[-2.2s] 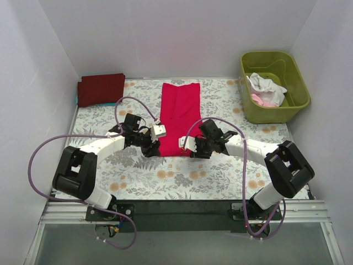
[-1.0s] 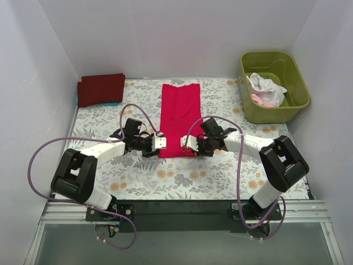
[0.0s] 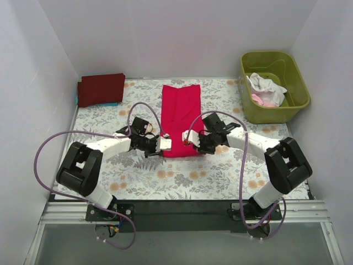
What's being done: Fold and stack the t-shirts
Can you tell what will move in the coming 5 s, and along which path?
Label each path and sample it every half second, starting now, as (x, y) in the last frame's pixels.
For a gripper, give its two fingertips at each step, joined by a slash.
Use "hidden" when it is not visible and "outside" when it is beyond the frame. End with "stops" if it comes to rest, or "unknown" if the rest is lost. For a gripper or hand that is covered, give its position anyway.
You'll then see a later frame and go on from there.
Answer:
bright red t-shirt: (181, 121) (181, 135) (181, 149) (182, 153) (181, 153) (180, 164) (179, 170) stops
robot's left gripper: (163, 153)/(163, 155) (162, 148)/(162, 149) (160, 160)/(160, 162) (159, 136)/(160, 138) (158, 138)/(158, 138) (156, 150)/(157, 154) (174, 146)/(174, 153) (177, 150)/(178, 156) (179, 154)/(179, 157) (181, 156)/(181, 158) (182, 150)/(182, 151)
robot's right gripper: (201, 152)/(201, 152) (205, 146)/(205, 146) (206, 165)/(206, 165) (200, 137)/(200, 137) (195, 136)/(195, 136) (198, 159)/(198, 156) (190, 134)/(190, 134) (186, 137)/(186, 137) (183, 142)/(183, 142) (179, 151)/(179, 151) (179, 154)/(179, 154)

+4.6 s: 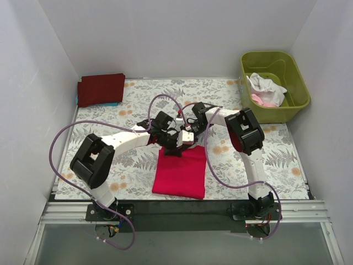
bright red t-shirt: (180, 172) (181, 170) (181, 167) (181, 166) (181, 166) (181, 166) (181, 166) (181, 152) stops
robot's left gripper: (181, 155)/(181, 156) (183, 148)/(183, 149) (183, 142)/(183, 144) (183, 142)/(183, 143) (179, 134)/(180, 143) (174, 130)/(177, 138) (174, 152)/(178, 151) (170, 133)/(174, 131) (177, 156)/(181, 151) (171, 170)/(178, 162) (176, 159)/(180, 156)
robot's right gripper: (179, 151)/(179, 151) (180, 154)/(180, 154) (180, 155)/(180, 155) (180, 156)/(180, 156) (179, 149)/(179, 148) (187, 126)/(188, 124) (193, 155)/(194, 154) (194, 131)/(196, 130) (183, 153)/(186, 153) (186, 163)/(191, 167) (192, 155)/(194, 154)

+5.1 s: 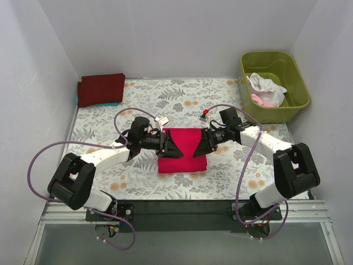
bright red t-shirt: (182, 150) (182, 151) (182, 150) (181, 146) (181, 146) (180, 146) (180, 145) (180, 145) (180, 145) (176, 145) (174, 146)
robot's left gripper: (180, 157)/(183, 155) (182, 166)/(185, 164) (189, 137)/(193, 135) (182, 135)/(186, 130) (130, 108)/(140, 100) (123, 135)/(135, 124) (122, 136)/(134, 126) (125, 146)/(137, 135) (137, 151)/(145, 135) (152, 148)/(160, 135) (160, 141)/(164, 132)
robot's right gripper: (193, 155)/(194, 155) (197, 172)/(198, 172) (195, 146)/(196, 146) (193, 148)/(195, 148) (175, 140)/(179, 131) (164, 172)/(165, 161) (165, 174)/(166, 164) (164, 164)/(164, 164) (161, 150)/(161, 150) (154, 147)/(154, 147) (152, 146)/(152, 146)

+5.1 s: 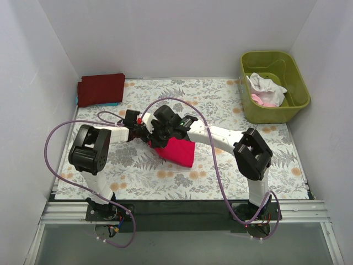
bright red t-shirt: (174, 146) (161, 127) (148, 108) (138, 92) (133, 85) (128, 76) (127, 74) (121, 76) (113, 79) (110, 81) (108, 83)
robot's left gripper: (161, 139)/(164, 134) (155, 132)/(156, 131) (143, 103)/(144, 103) (132, 80)/(134, 80) (129, 75)/(131, 76) (126, 65)/(127, 65) (124, 64)/(125, 64) (113, 65)/(114, 65) (107, 68)/(108, 68) (100, 69)/(101, 69) (92, 72)/(99, 73)
robot's right gripper: (152, 146)/(152, 146) (161, 144)/(169, 130) (184, 134)/(194, 121) (186, 135)/(196, 122) (188, 136)/(197, 123) (188, 136)/(197, 123) (188, 138)/(198, 124) stops

